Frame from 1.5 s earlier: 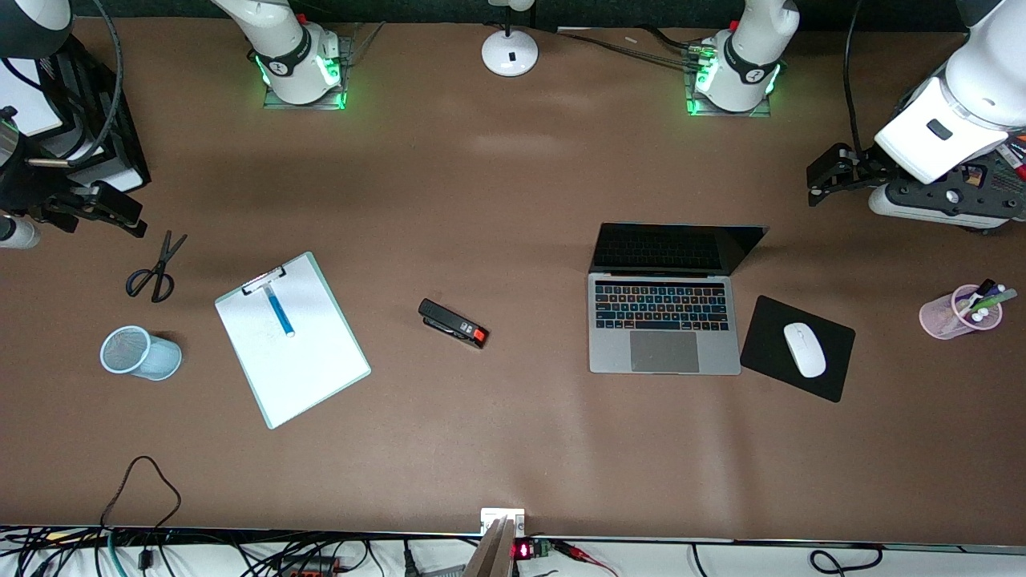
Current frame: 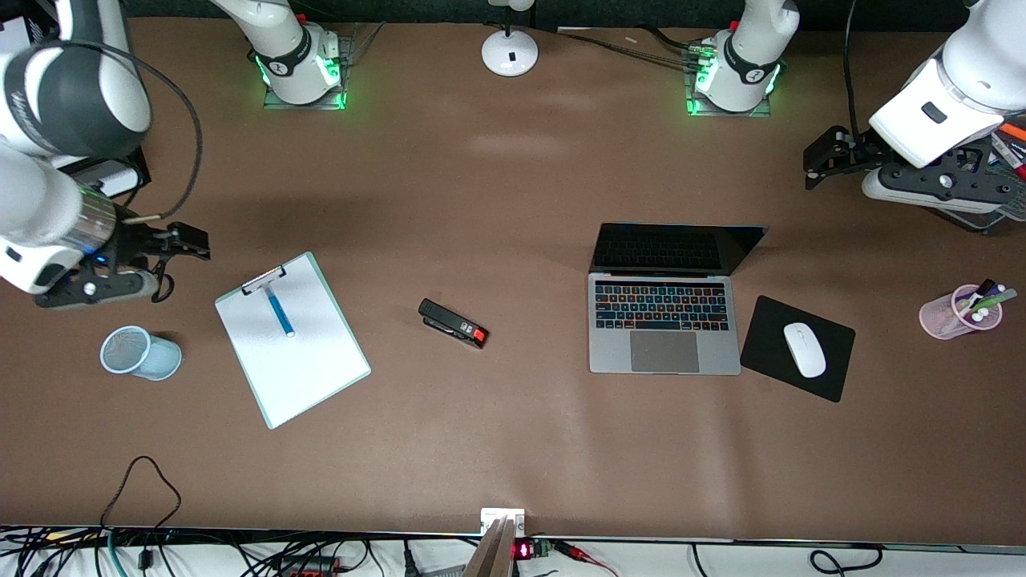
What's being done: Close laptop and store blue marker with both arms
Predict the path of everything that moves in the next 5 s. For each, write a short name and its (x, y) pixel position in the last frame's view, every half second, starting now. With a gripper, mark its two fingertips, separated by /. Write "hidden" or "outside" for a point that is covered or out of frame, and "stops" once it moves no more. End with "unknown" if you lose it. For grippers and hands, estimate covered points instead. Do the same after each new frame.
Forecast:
blue marker: (279, 309) (279, 309) (279, 309) (279, 309) (279, 309) (279, 309) (279, 309) (279, 309) (275, 312) (244, 331) (200, 334)
silver laptop: (667, 298) (667, 298) (667, 298) (667, 298) (667, 298) (667, 298) (667, 298) (666, 306) (664, 318) stops
robot's left gripper: (808, 184)/(876, 194) (816, 188)/(846, 196) (786, 194)/(786, 194) (703, 174)/(703, 174) (675, 166)/(675, 166) (662, 195)/(663, 195) (665, 217)/(666, 217) (674, 236)/(675, 236) (678, 262)/(678, 262) (678, 288)/(678, 288) (675, 310)/(675, 310)
robot's right gripper: (150, 266)/(206, 255) (172, 293)/(225, 277) (214, 314)/(252, 294) (258, 326)/(285, 306) (274, 338)/(295, 320) (278, 336)/(295, 320) (280, 336)/(295, 322) (279, 337)/(292, 324) (282, 336)/(288, 331) (256, 351)/(263, 345) (216, 345)/(223, 338)

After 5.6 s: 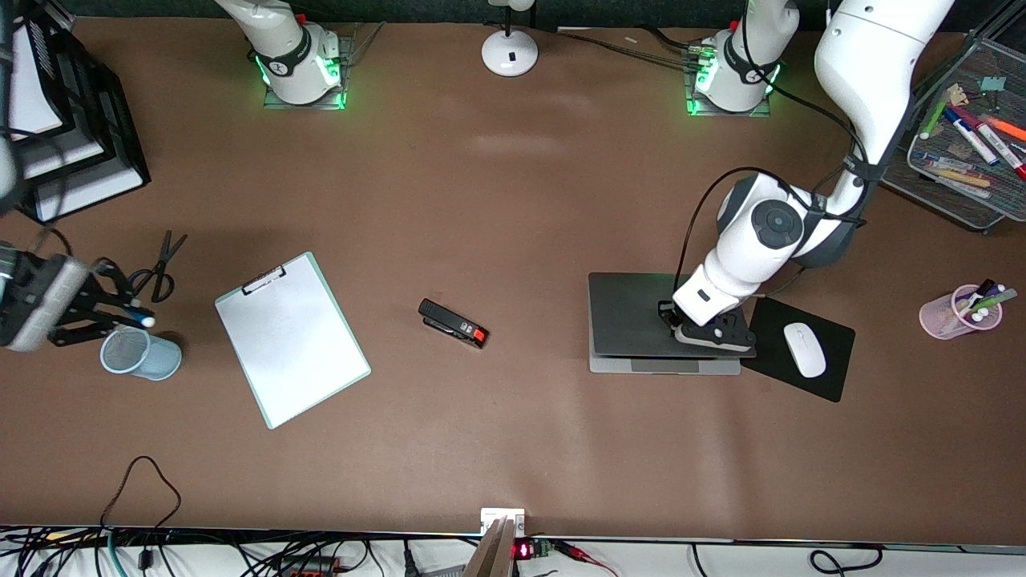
blue marker: (122, 313) (74, 302) (70, 314) (67, 325) (80, 336) (96, 340) (114, 341) (123, 345) (132, 348) (141, 351) (141, 351)
robot's left gripper: (672, 332)/(673, 332) (669, 345)/(670, 345) (663, 354)/(663, 354) (665, 357)/(665, 357) (695, 345)/(696, 345) (723, 299)/(747, 303) (728, 269)/(785, 276) (744, 252)/(805, 261) (812, 223)/(876, 229) (856, 193)/(919, 201) (849, 193)/(912, 202)
robot's right gripper: (143, 324)/(149, 315) (98, 314)/(103, 305) (96, 324)/(101, 315) (98, 340)/(103, 331) (101, 352)/(107, 343) (121, 351)/(126, 342) (117, 352)/(127, 335) (88, 355)/(111, 307) (85, 330)/(103, 279) (78, 315)/(105, 271) (81, 285)/(128, 250)

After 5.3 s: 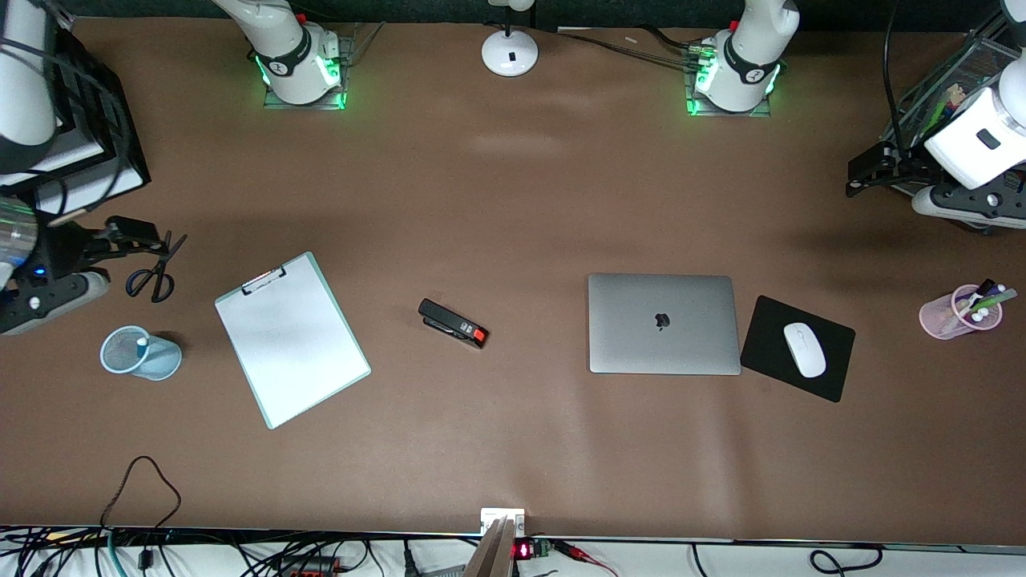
robot's left gripper: (849, 192)/(912, 201) (857, 185)/(921, 191) (844, 189)/(906, 193) (847, 208)/(908, 210) stops
robot's right gripper: (111, 275)/(165, 250) (106, 268)/(164, 250) (16, 230)/(87, 220) (22, 218)/(94, 214) (31, 208)/(102, 205) (35, 181)/(104, 180) (53, 184)/(119, 183) (77, 192)/(140, 190) (101, 205)/(162, 202) (76, 193)/(139, 191) (66, 189)/(129, 188)

